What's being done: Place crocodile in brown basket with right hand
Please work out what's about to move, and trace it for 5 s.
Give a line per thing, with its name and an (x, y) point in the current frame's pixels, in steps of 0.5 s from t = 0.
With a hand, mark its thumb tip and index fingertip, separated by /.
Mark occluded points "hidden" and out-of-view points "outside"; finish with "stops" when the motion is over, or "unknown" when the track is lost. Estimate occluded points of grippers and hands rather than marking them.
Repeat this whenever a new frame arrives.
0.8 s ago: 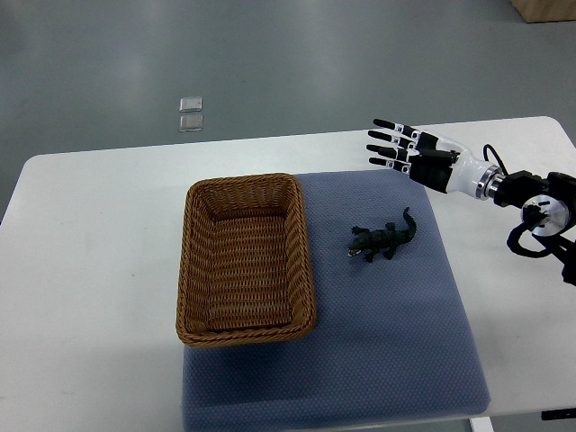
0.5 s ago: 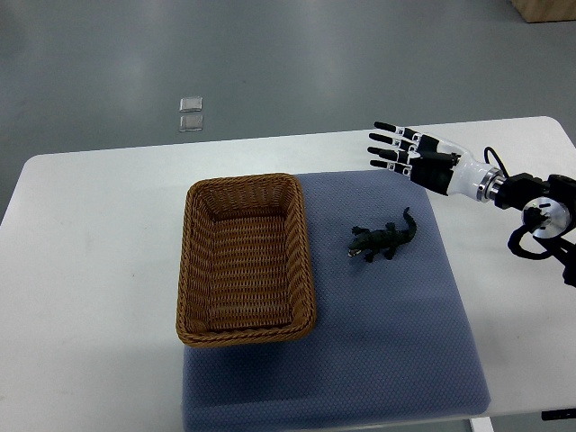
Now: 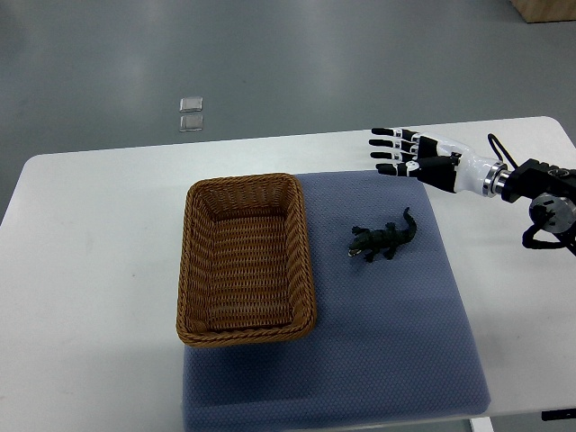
dark green toy crocodile: (384, 238) (384, 238) (384, 238) (384, 238) (384, 238) (384, 238) (383, 235) (381, 226) (377, 210) (350, 187) (273, 204)
white and black robot hand: (382, 171)/(372, 131) (390, 215)/(349, 173) (391, 237)/(339, 195) (389, 243)/(339, 204) (386, 249)/(341, 214) (384, 256)/(342, 223) (381, 252)/(349, 232) (378, 241)/(351, 225) (374, 225)/(347, 208) (347, 203)/(321, 185) (280, 218)/(242, 202)

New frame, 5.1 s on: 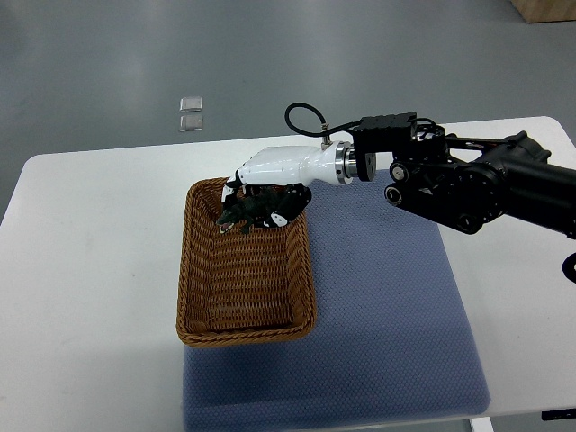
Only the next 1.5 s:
dark green toy crocodile: (255, 210) (241, 247) (241, 253) (241, 252)
white and black robot hand: (265, 223)/(224, 208) (264, 253)/(206, 227) (273, 241)/(212, 192) (293, 168)/(272, 109)

